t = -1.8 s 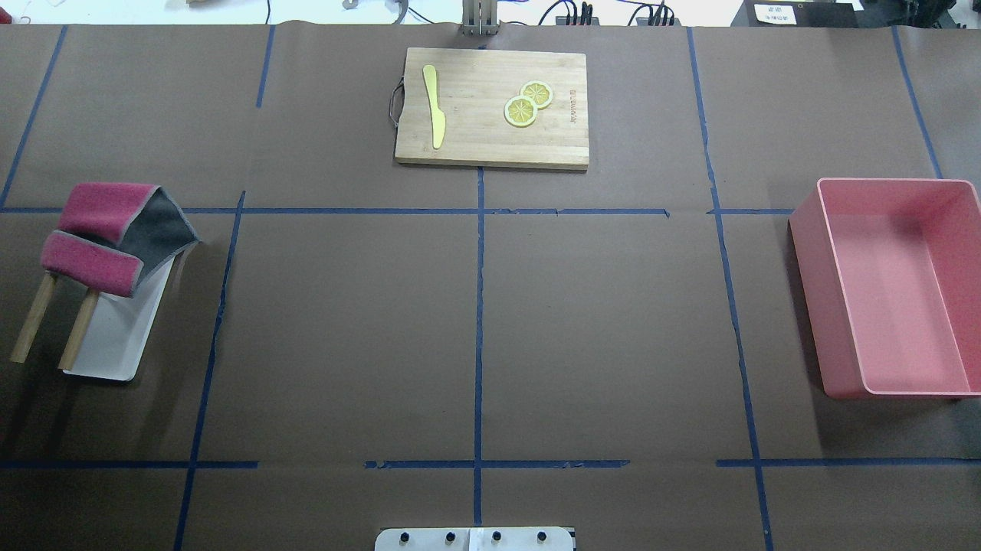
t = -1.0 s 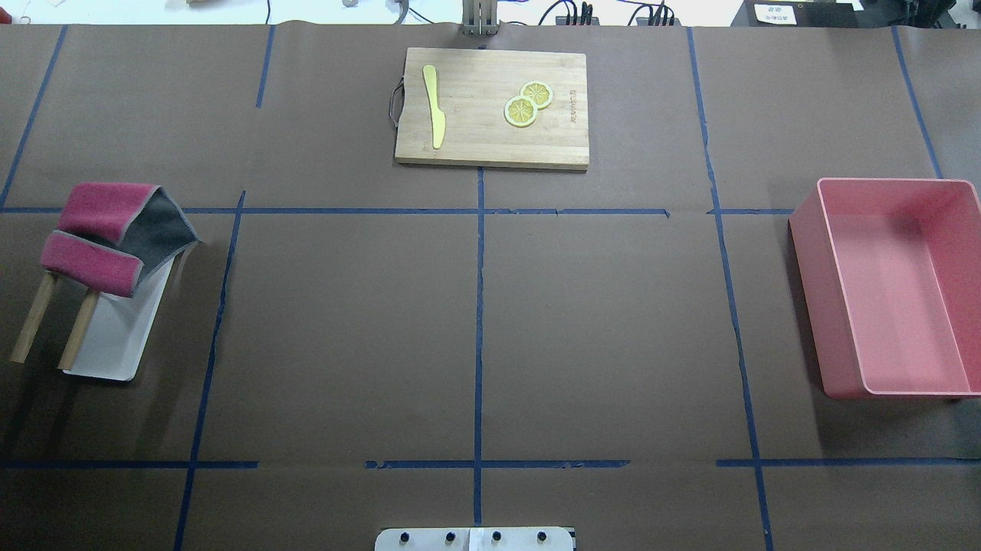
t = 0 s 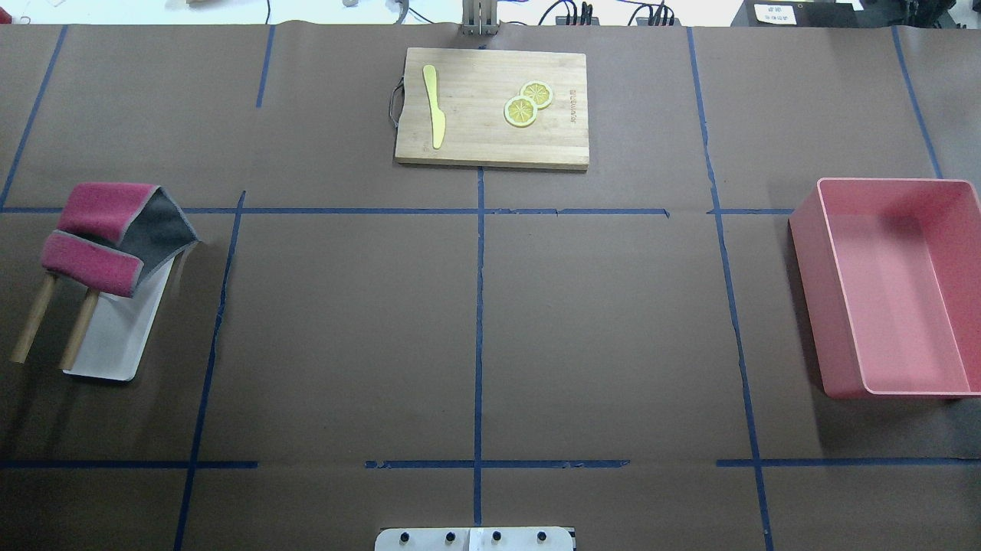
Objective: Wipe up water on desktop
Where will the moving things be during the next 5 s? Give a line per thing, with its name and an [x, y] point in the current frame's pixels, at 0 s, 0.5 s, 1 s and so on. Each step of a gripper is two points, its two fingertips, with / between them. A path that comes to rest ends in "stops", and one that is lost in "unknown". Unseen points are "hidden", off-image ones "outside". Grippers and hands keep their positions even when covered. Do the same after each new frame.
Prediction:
pink and grey cloth: [116, 237] [116, 237] [116, 237] [116, 237] [116, 237] [116, 237] [115, 237] [115, 236] [114, 234] [118, 226] [134, 205]
robot's left gripper: outside outside/[30, 190] [20, 220]/[69, 214] [25, 231]/[71, 225] [36, 236]/[70, 232] [47, 237]/[65, 235] [53, 237]/[60, 236] [56, 236]/[56, 236] [53, 229]/[53, 229] [47, 222]/[48, 222] [31, 204]/[32, 203]

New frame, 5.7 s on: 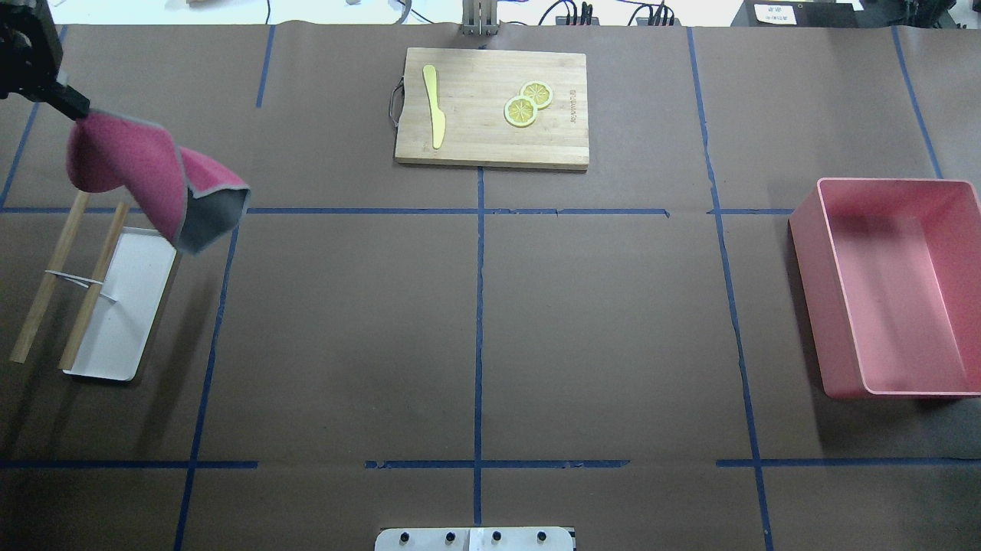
pink and grey cloth: [156, 175] [232, 163] [331, 152] [404, 185] [431, 197] [456, 211] [480, 225] [494, 236] [493, 240] [490, 243] [486, 248]
robot's left gripper: [82, 118]/[83, 118] [217, 116]/[218, 116] [317, 103]/[318, 103] [389, 104]/[390, 104] [433, 140]/[434, 139] [466, 158]/[467, 157] [486, 174]/[487, 173] [504, 187]/[505, 186] stops
robot's right gripper: outside [875, 150]/[923, 141] [685, 168]/[731, 157] [535, 240]/[586, 220] [498, 271]/[550, 240] [485, 279]/[537, 242] [480, 284]/[532, 247] [476, 290]/[528, 252] [475, 291]/[528, 254] [479, 279]/[506, 260] [490, 269]/[491, 268]

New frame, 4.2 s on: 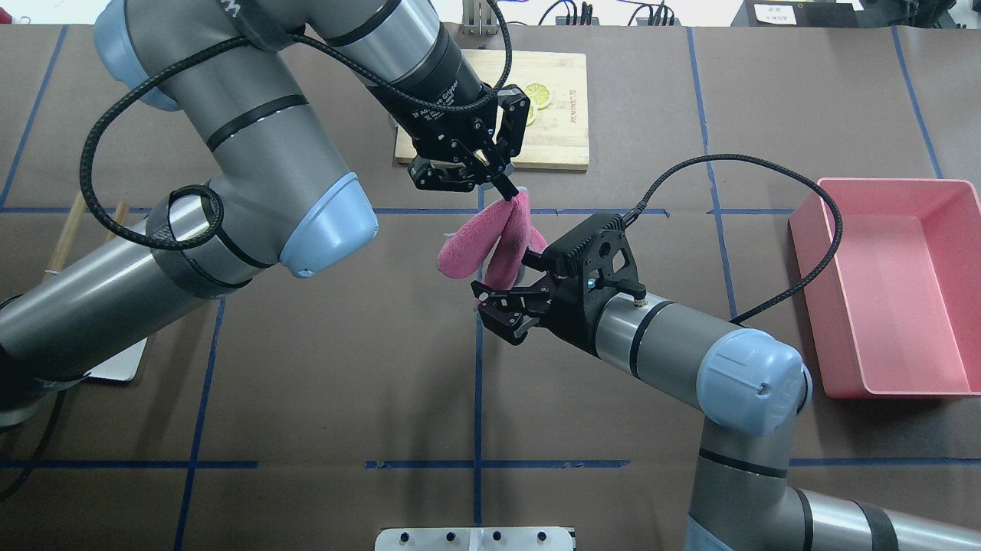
pink and grey cloth: [492, 240] [488, 245] [486, 249] [493, 276] [494, 282] [508, 302] [544, 327] [581, 351] [603, 366] [615, 322] [640, 272]
robot's left gripper: [509, 193]/[509, 192] [507, 194]/[508, 193] [506, 194]/[507, 193] [483, 208]/[522, 179] [449, 202]/[516, 151] [365, 144]/[428, 88] [262, 106]/[327, 59] [141, 126]/[214, 106] [3, 158]/[80, 156] outside/[32, 177] outside/[28, 178]
robot's right gripper: [474, 289]/[522, 255] [488, 271]/[494, 267] [490, 268]/[491, 267] [490, 267]/[491, 266] [493, 264]/[494, 263] [512, 285]/[514, 284] [567, 311]/[569, 311] [610, 343]/[611, 342] [603, 353]/[604, 353] [612, 316]/[614, 316] [673, 243]/[674, 244]

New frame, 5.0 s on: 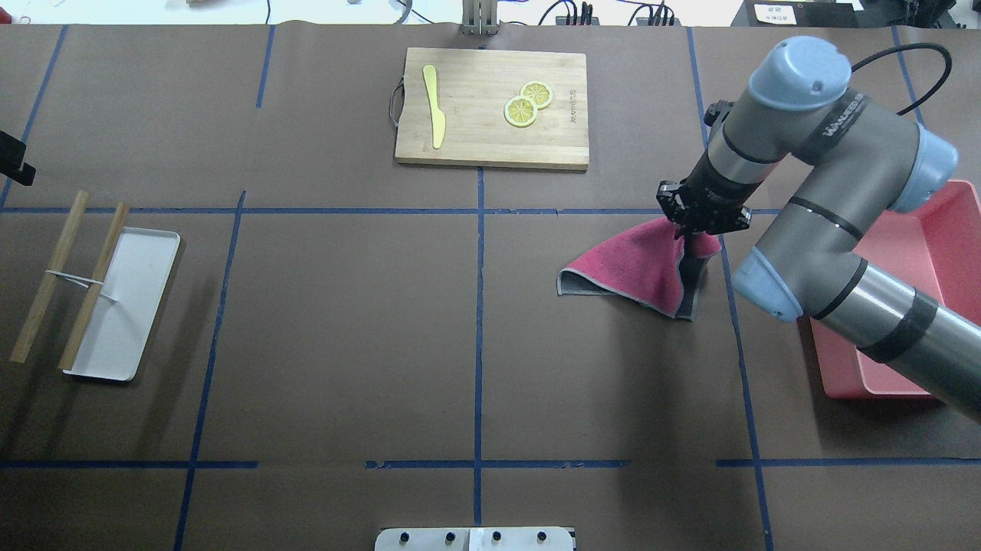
pink and grey cloth: [644, 266] [661, 253] [649, 280] [617, 344] [592, 427] [608, 411] [629, 352] [658, 306] [692, 268] [715, 205] [829, 203]
robot's left gripper: outside/[28, 178] outside/[10, 189] outside outside outside outside outside outside outside outside outside
robot's right gripper: [677, 239]/[679, 239] [706, 217]/[707, 217] [665, 263]/[667, 264] [619, 375]/[620, 376] [582, 476]/[584, 477] [589, 407]/[591, 408] [619, 336]/[620, 336] [656, 287]/[657, 287] [681, 242]/[682, 242] [735, 184]/[737, 185] [917, 128]/[919, 129]

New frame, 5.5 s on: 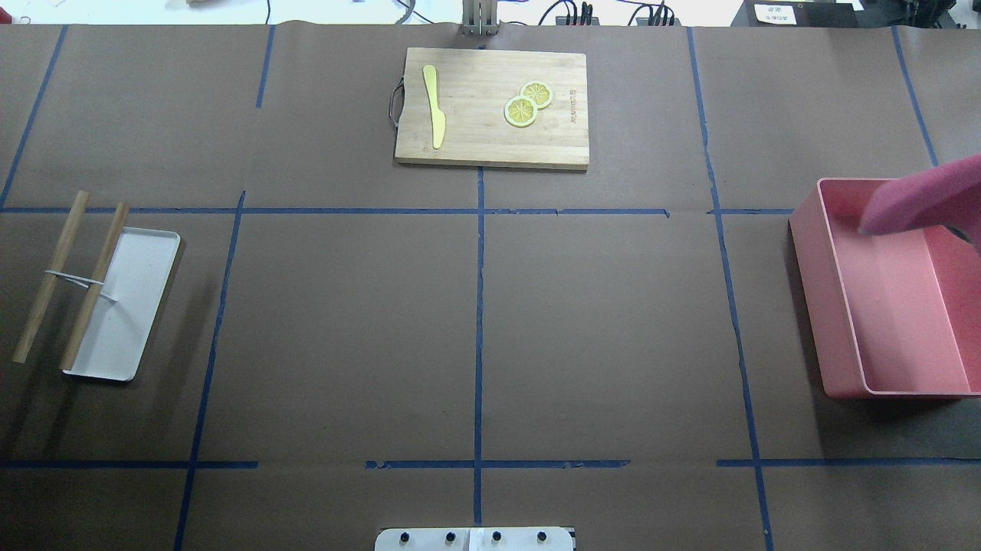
pink and grey cloth: [932, 201] [902, 254] [882, 291] stops
robot's right gripper: outside outside outside [976, 195]/outside outside outside outside outside outside stops

